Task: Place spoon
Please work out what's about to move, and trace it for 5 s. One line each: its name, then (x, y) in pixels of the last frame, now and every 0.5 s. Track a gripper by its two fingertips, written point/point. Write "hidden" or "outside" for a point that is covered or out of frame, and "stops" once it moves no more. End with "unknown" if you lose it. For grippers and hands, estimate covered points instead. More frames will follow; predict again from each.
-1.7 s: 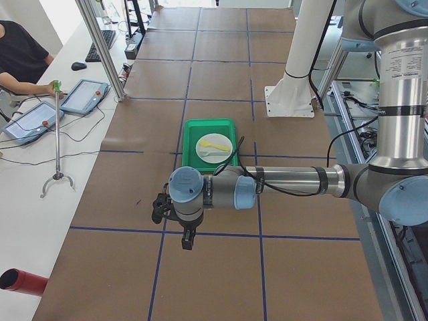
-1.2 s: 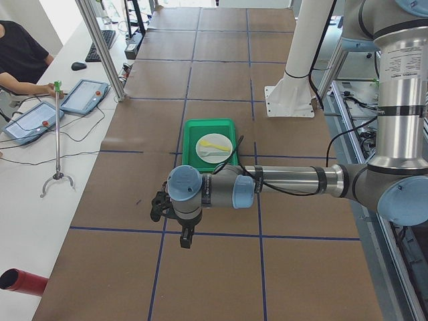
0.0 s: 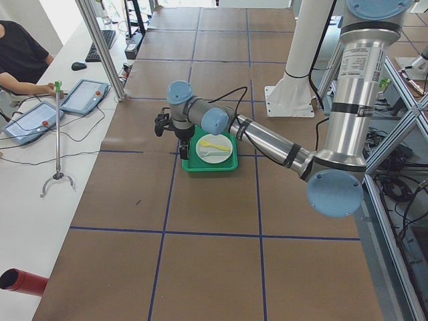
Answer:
yellow plastic spoon: (213, 145) (213, 145) (213, 145) (213, 145) (213, 145) (213, 145) (212, 140) (210, 136) (206, 127) (208, 127) (211, 127)
robot's left gripper: (187, 159)/(189, 141) (202, 140)/(202, 126) (209, 145)/(208, 131) (213, 149)/(212, 138) (214, 150)/(214, 141) (214, 148)/(214, 143) (214, 146)/(214, 144) (211, 139)/(211, 137) (207, 130)/(207, 127) (205, 122)/(205, 120) (208, 125)/(208, 123)

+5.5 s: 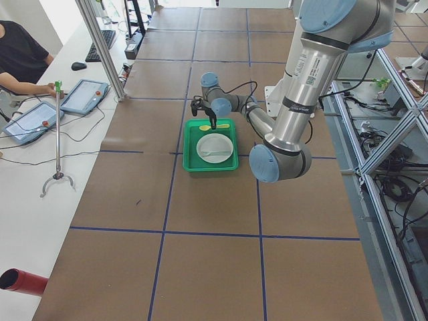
robot's left gripper: (214, 129)/(214, 127) (215, 130)/(215, 128) (215, 132)/(215, 126) (210, 126)/(209, 120) (194, 117)/(196, 104) (171, 131)/(177, 117) (166, 189)/(176, 170) (188, 236)/(194, 212) (192, 241)/(198, 216) stops

